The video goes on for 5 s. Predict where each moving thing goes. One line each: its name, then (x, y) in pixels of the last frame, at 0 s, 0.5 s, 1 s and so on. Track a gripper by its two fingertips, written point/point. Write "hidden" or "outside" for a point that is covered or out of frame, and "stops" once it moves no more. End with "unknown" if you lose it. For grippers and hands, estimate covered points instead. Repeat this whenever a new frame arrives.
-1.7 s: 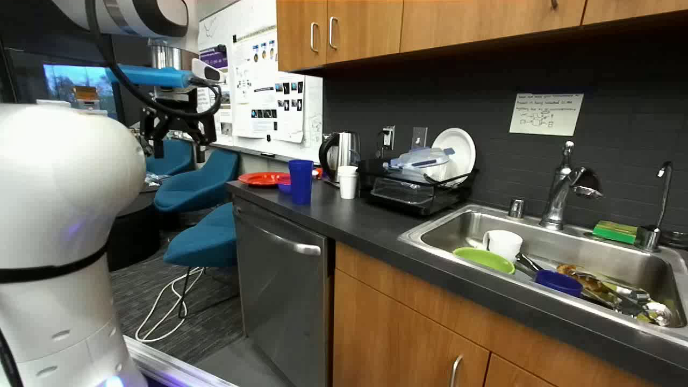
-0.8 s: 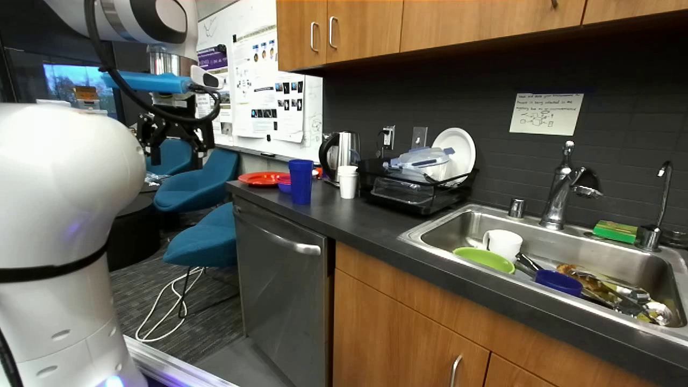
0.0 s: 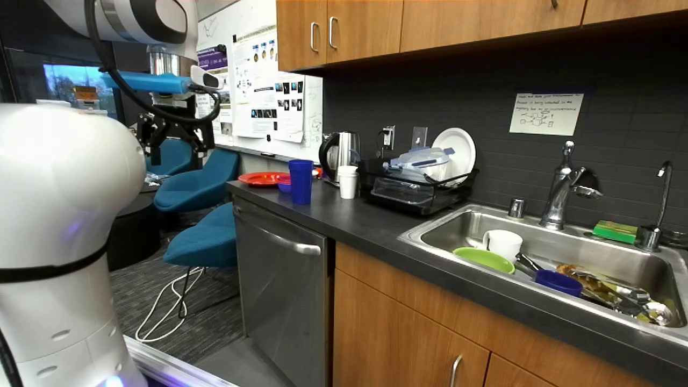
gripper: (198, 171)/(159, 167) (198, 171)/(159, 167) (199, 157)/(161, 154) (205, 134)/(169, 134) (225, 129)/(196, 129) (238, 133)/(214, 135) (250, 137)/(228, 138) (258, 157)/(239, 155) (266, 168)/(250, 166) (269, 165)/(255, 165) (272, 160)/(259, 160)

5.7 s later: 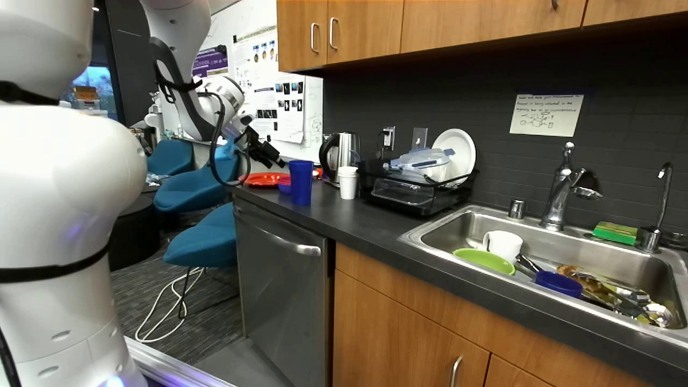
tall blue plastic cup: (301, 183) (301, 183) (301, 183) (301, 183) (301, 183) (301, 183) (307, 182) (310, 182) (309, 176) (308, 155) (312, 115)
gripper: (284, 165)/(272, 166) (284, 181)/(273, 181) (291, 187)/(281, 186) (295, 183)/(288, 181) (299, 177)/(291, 175) (303, 182)/(296, 180) (312, 182)/(305, 179) (315, 181)/(309, 179) (313, 181)/(307, 178) (312, 159)/(305, 156) (316, 116)/(310, 116)

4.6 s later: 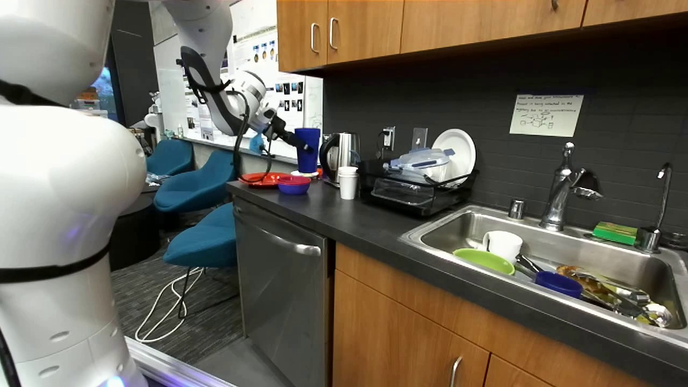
tall blue plastic cup: (307, 151) (314, 108) (328, 85) (322, 74) (328, 68) (343, 77) (340, 96) (341, 113) (358, 123) (370, 129) (375, 125)
gripper: (312, 151)/(305, 149) (319, 108)/(313, 109) (333, 85)/(327, 91) (326, 75)/(318, 81) (331, 67)/(322, 71) (350, 76)/(340, 80) (344, 100)/(334, 102) (344, 114)/(334, 117) (361, 122)/(353, 127) (372, 127)/(367, 135) (377, 119)/(373, 128)

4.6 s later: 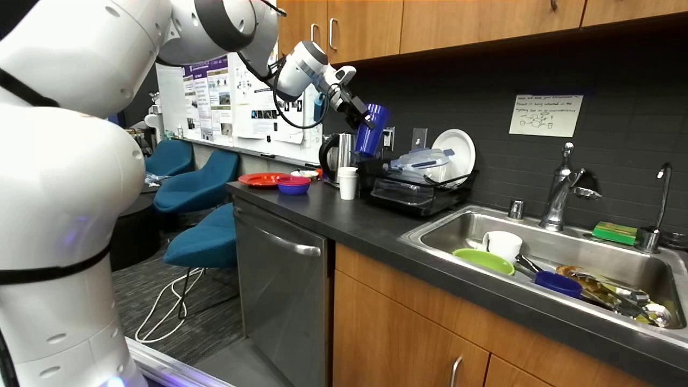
tall blue plastic cup: (372, 130) (376, 124) (381, 119) (391, 129) (401, 138) (409, 147) (412, 158) (410, 170) (416, 180) (421, 194) (417, 200)
gripper: (373, 127)/(368, 135) (378, 116)/(374, 125) (381, 116)/(378, 125) (385, 125)/(381, 134) (400, 130)/(398, 140) (411, 141)/(409, 151) (412, 155)/(410, 163) (408, 169)/(407, 176) (413, 178)/(413, 186) (420, 191)/(421, 198) (415, 204)/(417, 208)

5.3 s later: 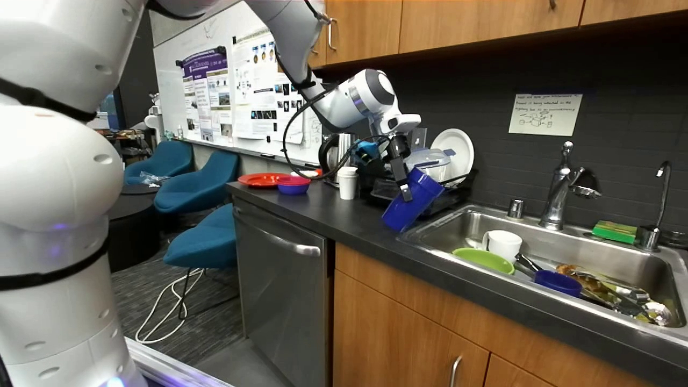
tall blue plastic cup: (413, 199) (410, 196) (416, 186) (423, 183) (428, 186) (430, 188) (433, 189) (431, 188) (423, 192) (411, 174) (400, 156)
gripper: (410, 201)/(412, 203) (405, 200)/(411, 202) (409, 189)/(415, 190) (422, 180)/(425, 181) (425, 190)/(427, 192) (431, 193)/(433, 197) (428, 187)/(433, 196) (425, 185)/(431, 195) (416, 188)/(424, 199) (404, 177)/(410, 186) (401, 156)/(400, 159)

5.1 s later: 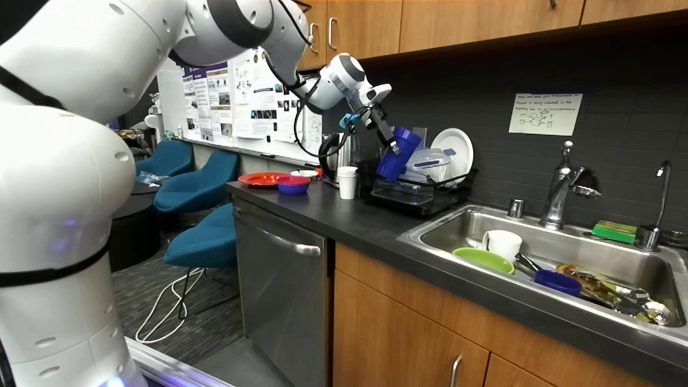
tall blue plastic cup: (399, 154) (373, 155) (346, 156) (320, 163) (317, 157) (337, 109) (337, 46) (311, 34) (270, 60) (257, 81) (270, 82)
gripper: (399, 154)/(397, 157) (384, 148)/(376, 147) (360, 148)/(346, 145) (323, 169)/(311, 162) (313, 182)/(309, 169) (341, 123)/(341, 108) (339, 58)/(331, 49) (319, 42)/(301, 36) (281, 65)/(257, 57) (268, 91)/(243, 82) (282, 90)/(261, 82)

